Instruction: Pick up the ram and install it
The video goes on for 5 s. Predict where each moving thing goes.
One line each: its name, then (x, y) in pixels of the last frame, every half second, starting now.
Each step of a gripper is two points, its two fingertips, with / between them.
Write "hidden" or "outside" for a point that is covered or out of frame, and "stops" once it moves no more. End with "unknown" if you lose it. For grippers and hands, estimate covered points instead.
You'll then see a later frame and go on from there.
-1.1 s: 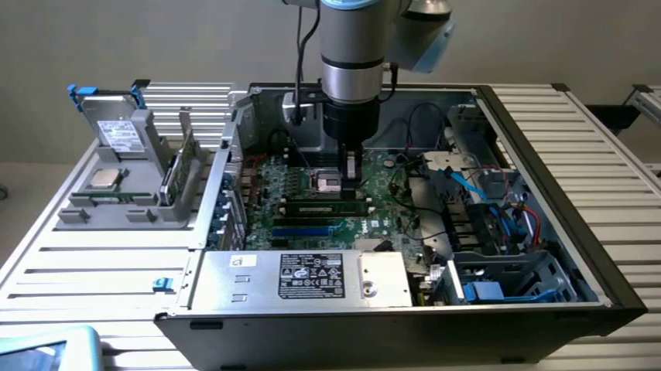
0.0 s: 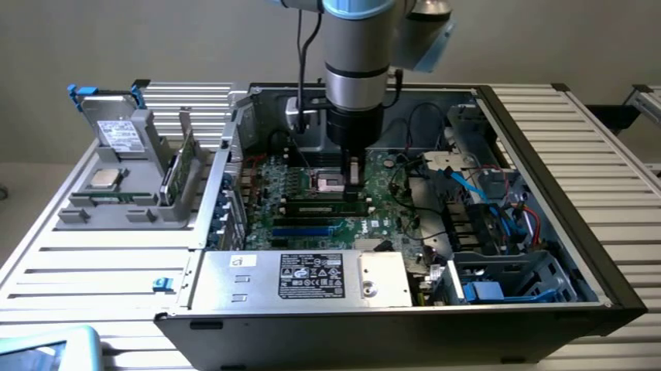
gripper: (350, 198)/(350, 198) (352, 198)/(352, 198) (352, 199)/(352, 200) (352, 201)/(352, 201) (352, 198)/(352, 199) (344, 195)/(344, 195) (330, 195)/(330, 195) (323, 197)/(323, 198) (323, 200)/(323, 201) (323, 202)/(323, 202) (325, 193)/(325, 194)

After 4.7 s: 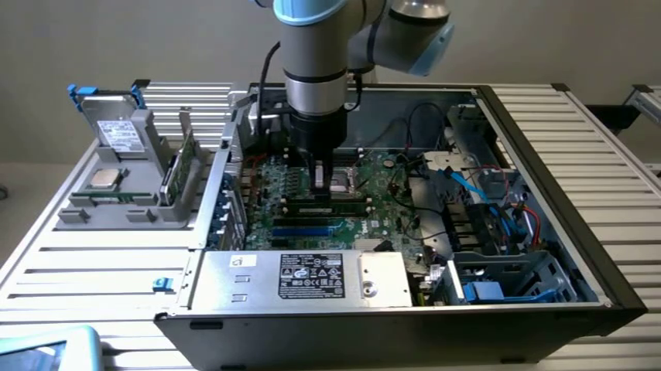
gripper: (323, 199)/(323, 199) (326, 190)/(326, 191) stops

